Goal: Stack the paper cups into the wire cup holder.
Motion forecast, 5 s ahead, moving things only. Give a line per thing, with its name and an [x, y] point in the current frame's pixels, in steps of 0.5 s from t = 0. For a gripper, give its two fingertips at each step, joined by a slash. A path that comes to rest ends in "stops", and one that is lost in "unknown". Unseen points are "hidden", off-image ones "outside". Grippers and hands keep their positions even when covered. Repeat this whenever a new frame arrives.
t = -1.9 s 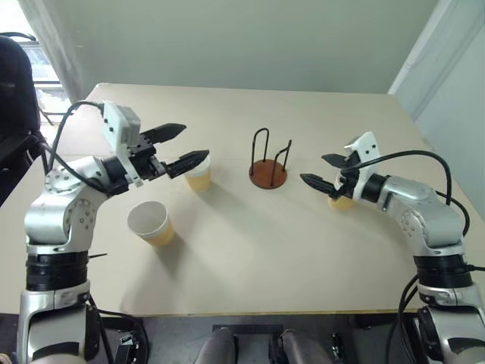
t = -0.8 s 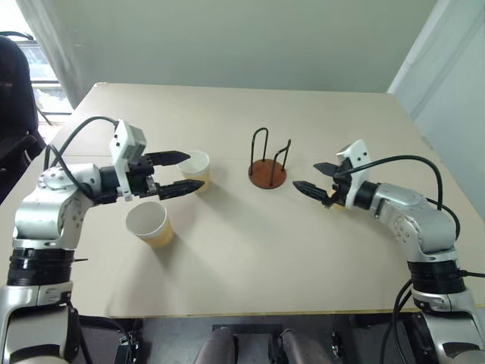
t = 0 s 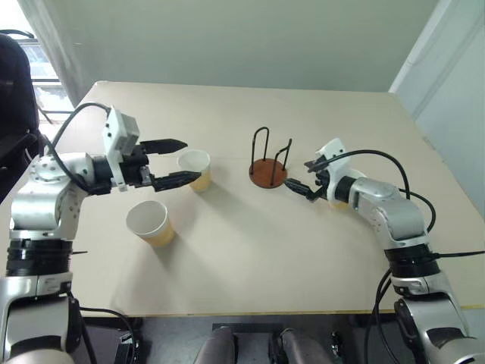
wire cup holder with wooden base: [268, 163] [268, 163] [268, 163] [268, 163] [264, 171] [258, 184] [254, 199] [257, 204] stops
left gripper: [188, 145]/[202, 174] [187, 140]/[198, 171] [183, 144]/[194, 175] [179, 149]/[190, 179] [180, 147]/[190, 178] [182, 148]/[192, 178] [181, 146]/[190, 177] [181, 146]/[190, 175] [192, 149]/[197, 180] [202, 153]/[204, 185] [206, 155]/[207, 188]
right gripper: [304, 164]/[283, 180] [294, 165]/[277, 178] [284, 162]/[271, 174] [274, 158]/[264, 169] [272, 169]/[270, 174] [270, 183]/[268, 187] [265, 196]/[264, 200] [268, 197]/[265, 209] [298, 186]/[296, 199] [329, 176]/[327, 190] [344, 179]/[343, 194]

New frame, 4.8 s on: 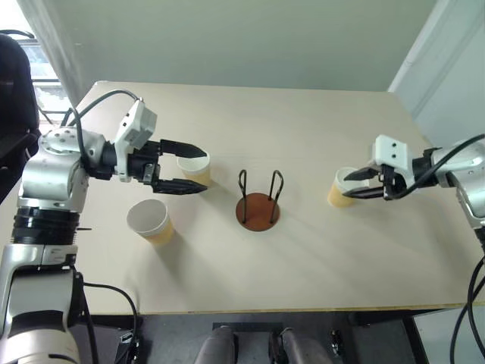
yellow and white paper cup: [346, 187] [346, 187] [346, 187] [348, 187] [348, 182] [340, 174] [317, 152] [296, 136] [284, 150] [272, 163] [268, 165]
right gripper: [343, 179]/[342, 194] [346, 178]/[345, 193] [349, 177]/[349, 191] [354, 181]/[356, 208] [352, 182]/[353, 198] [344, 177]/[343, 185] [325, 156]/[322, 166] [306, 139]/[302, 152] [293, 153]/[290, 165] [281, 164]/[278, 176] [277, 168]/[274, 179]

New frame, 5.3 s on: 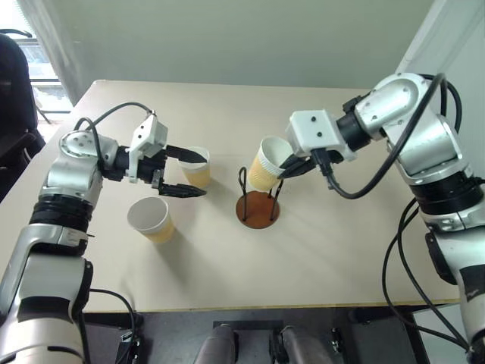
yellow and white paper cup: [271, 163] [269, 171] [259, 196] stops
yellow and white paper cup: [196, 168] [196, 168] [196, 168] [196, 168] [196, 168] [196, 168] [197, 167] [197, 166] [198, 159] [205, 136] [238, 112]
left gripper: [207, 161]/[207, 193] [207, 161]/[207, 193] [204, 159]/[205, 191] [200, 149]/[201, 181] [200, 130]/[199, 165] [187, 143]/[183, 174] [189, 152]/[184, 180] [192, 163]/[187, 186] [196, 169]/[194, 172] [203, 146]/[202, 149] [232, 115]/[236, 128]
right gripper: [280, 167]/[277, 178] [277, 174]/[281, 184] [272, 146]/[278, 178] [283, 121]/[281, 151] [291, 125]/[289, 153] [297, 128]/[296, 156] [298, 131]/[298, 158] [300, 132]/[300, 159] [308, 138]/[308, 165] [324, 165]/[329, 193] [320, 158]/[325, 185]

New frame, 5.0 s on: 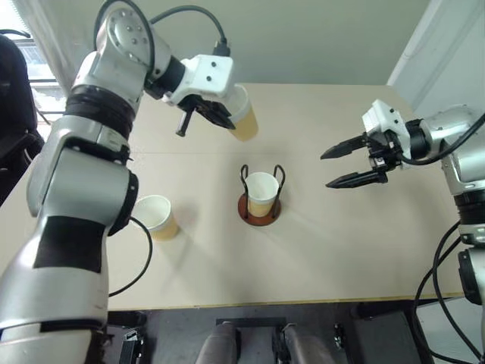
wire cup holder with wooden base: [261, 199] [262, 199] [263, 198] [264, 198] [262, 200] [259, 206] [259, 206] [258, 206] [257, 210] stops
yellow and white paper cup: [262, 194] [264, 193] [264, 193] [265, 193] [264, 194] [260, 201] [260, 201] [260, 201] [258, 205] stops
yellow and white paper cup: [238, 112] [271, 122] [276, 144] [274, 151] [266, 154] [263, 160] [267, 156] [262, 158] [252, 165] [252, 171] [255, 197]
left gripper: [232, 115]/[236, 128] [263, 123]/[266, 138] [268, 143]/[269, 158] [266, 151]/[266, 164] [255, 155]/[255, 168] [249, 159]/[249, 173] [254, 154]/[253, 168] [249, 156]/[248, 170] [239, 162]/[238, 177] [237, 167]/[236, 182] [242, 177]/[225, 190]
right gripper: [320, 158]/[325, 185] [340, 155]/[349, 186] [341, 159]/[349, 188] [341, 159]/[350, 189] [342, 159]/[350, 189] [342, 154]/[351, 185] [342, 152]/[351, 182] stops

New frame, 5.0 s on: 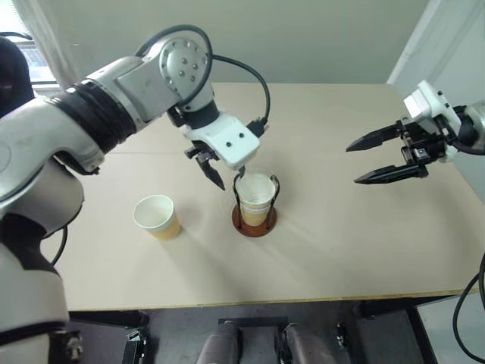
yellow and white paper cup: [157, 217] [151, 219] [150, 220] [150, 220] [150, 220] [150, 220] [150, 220] [157, 214] [189, 169] [229, 128] [244, 131]
left gripper: [242, 177]/[225, 190] [226, 161]/[202, 193] [194, 192]/[162, 227] [171, 201]/[137, 234] [151, 214]/[120, 248] [148, 212]/[119, 246] [155, 212]/[133, 244] [154, 220]/[147, 230] [186, 177]/[183, 183] [224, 133]/[224, 142] [238, 134]/[238, 145]
right gripper: [346, 150]/[354, 181] [346, 163]/[355, 193] [340, 162]/[350, 194] [335, 157]/[346, 190] [330, 156]/[341, 188] [326, 155]/[337, 187] [323, 155]/[335, 187] [323, 156]/[335, 187] [330, 153]/[340, 184] [341, 153]/[350, 183] [349, 155]/[358, 186]

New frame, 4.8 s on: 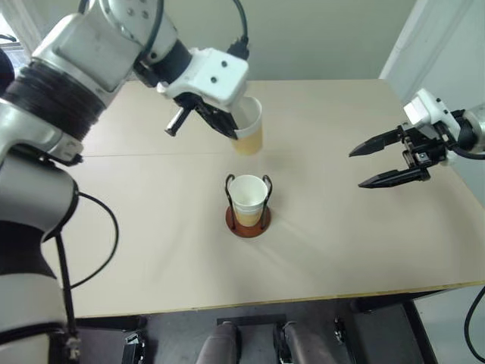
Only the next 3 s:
yellow and white paper cup: [243, 125] [245, 140] [247, 155] [249, 168] [251, 185] [250, 191] [248, 190]
left gripper: [238, 129]/[237, 140] [239, 143]/[238, 154] [240, 157]/[239, 168] [241, 166]/[234, 182] [243, 173]/[223, 199] [197, 153]/[192, 179] [120, 115]/[149, 133]
right gripper: [349, 155]/[358, 186] [350, 155]/[359, 185] [350, 155]/[360, 185] [351, 156]/[360, 186] [350, 157]/[360, 187] [351, 144]/[354, 171] [354, 121]/[346, 143]

